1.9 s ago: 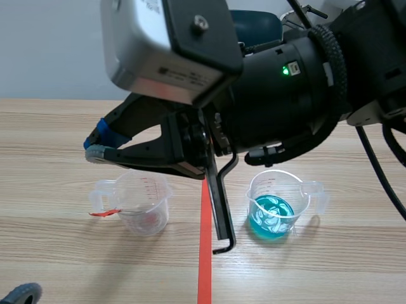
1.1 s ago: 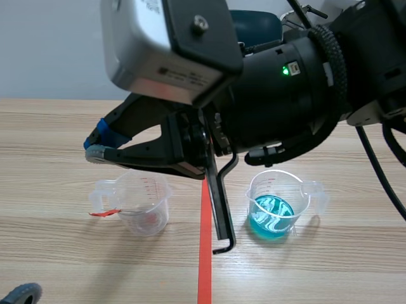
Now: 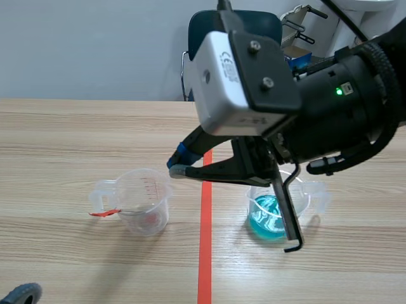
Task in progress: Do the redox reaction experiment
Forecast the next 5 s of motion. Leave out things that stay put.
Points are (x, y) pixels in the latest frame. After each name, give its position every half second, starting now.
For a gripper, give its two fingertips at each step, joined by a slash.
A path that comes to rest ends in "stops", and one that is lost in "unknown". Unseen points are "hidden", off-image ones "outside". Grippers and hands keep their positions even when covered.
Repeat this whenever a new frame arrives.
robot's right gripper: (176, 165)/(176, 165) (210, 171)/(210, 170) (215, 190)/(205, 147) (173, 206)/(162, 162) (175, 210)/(166, 168) (162, 209)/(155, 169) (140, 219)/(130, 176) (131, 228)/(122, 189) (117, 226)/(108, 185) (113, 209)/(111, 202) (112, 205)/(111, 203)

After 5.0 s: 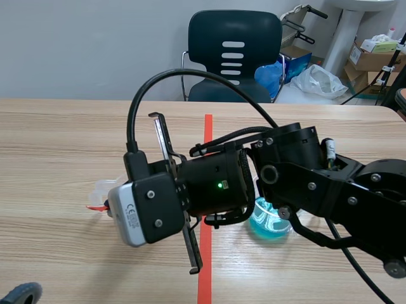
metal strip with red tape tab: (125, 210) (122, 200) (134, 179) (138, 150) (141, 118) (145, 104) stops
robot's right gripper: (112, 205)/(111, 203) (113, 180)/(113, 178) (141, 145)/(141, 143) (154, 104)/(155, 103) (154, 65)/(154, 64) (165, 48)/(165, 47) stops

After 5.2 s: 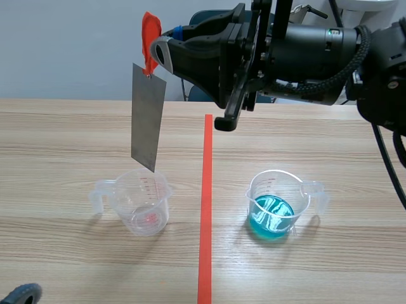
metal strip with red tape tab: (148, 102) (148, 102) (164, 110) (218, 117) (271, 125) (313, 131) (310, 134) (305, 139) (295, 149) (310, 117) (308, 115)
robot's right gripper: (165, 46)/(165, 45) (165, 46)/(165, 45) (181, 52)/(182, 51) (236, 57)/(236, 56) (308, 71)/(308, 70) (346, 61)/(346, 60) (350, 66)/(350, 65) (327, 74)/(327, 73) (317, 83)/(317, 82) (333, 55)/(334, 54) (333, 52)/(333, 51)

